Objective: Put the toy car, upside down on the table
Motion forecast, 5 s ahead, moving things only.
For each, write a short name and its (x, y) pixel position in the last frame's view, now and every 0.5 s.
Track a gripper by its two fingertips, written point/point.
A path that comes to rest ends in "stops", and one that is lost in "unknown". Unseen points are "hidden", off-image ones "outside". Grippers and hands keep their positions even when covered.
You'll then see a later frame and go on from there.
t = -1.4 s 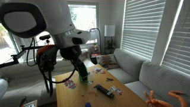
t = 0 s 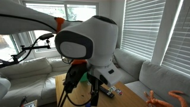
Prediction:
blue toy car: (88, 106) (88, 106) (88, 106) (88, 106) (88, 106) hidden hidden hidden hidden hidden (99, 104)
gripper: (93, 105)/(95, 88) outside/(96, 96) outside/(97, 96) outside/(99, 96) outside/(98, 102) outside/(96, 106) outside outside outside outside/(93, 106) (92, 106)/(98, 103)

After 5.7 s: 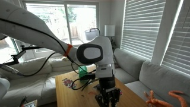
blue toy car: hidden hidden hidden hidden hidden (113, 106) (112, 105) (112, 104) (112, 103) (112, 101) (112, 101)
gripper: outside outside outside outside outside/(118, 105) (113, 106)/(117, 104) (112, 105)/(116, 103) (111, 105)/(116, 102) (112, 103)/(116, 100) (112, 101)/(116, 98) (112, 100)/(116, 98)

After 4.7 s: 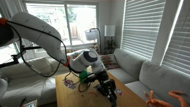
blue toy car: (112, 101) (112, 101) (112, 101) (110, 102) (106, 102) (101, 101) (96, 100) stops
gripper: (113, 101)/(116, 98) (112, 99)/(115, 97) (110, 97)/(113, 94) (106, 101)/(109, 98) (102, 102)/(106, 100) (96, 100)/(100, 98) (92, 99)/(97, 97) (86, 99)/(96, 94) (89, 92)/(97, 85) (94, 87)/(97, 80) (92, 85)/(91, 76)

